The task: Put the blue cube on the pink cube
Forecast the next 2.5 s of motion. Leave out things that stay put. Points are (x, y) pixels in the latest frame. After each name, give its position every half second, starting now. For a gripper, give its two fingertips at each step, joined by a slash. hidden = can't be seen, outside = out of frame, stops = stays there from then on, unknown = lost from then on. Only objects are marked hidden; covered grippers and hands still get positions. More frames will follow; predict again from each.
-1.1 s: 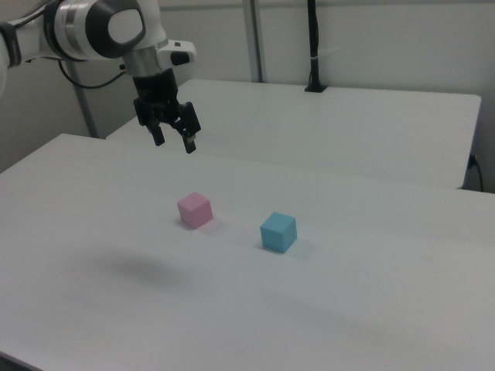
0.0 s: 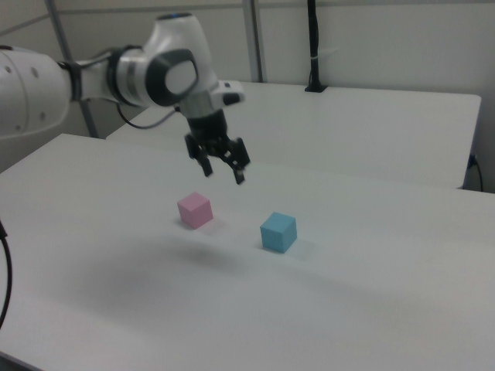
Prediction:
blue cube: (278, 232) (278, 231) (278, 230) (252, 215) (204, 190) (195, 192)
gripper: (241, 182)/(212, 175) (285, 222)/(256, 215) (290, 232)/(269, 227) (264, 207)/(248, 204) (212, 190)/(198, 186) (200, 192)/(182, 186)

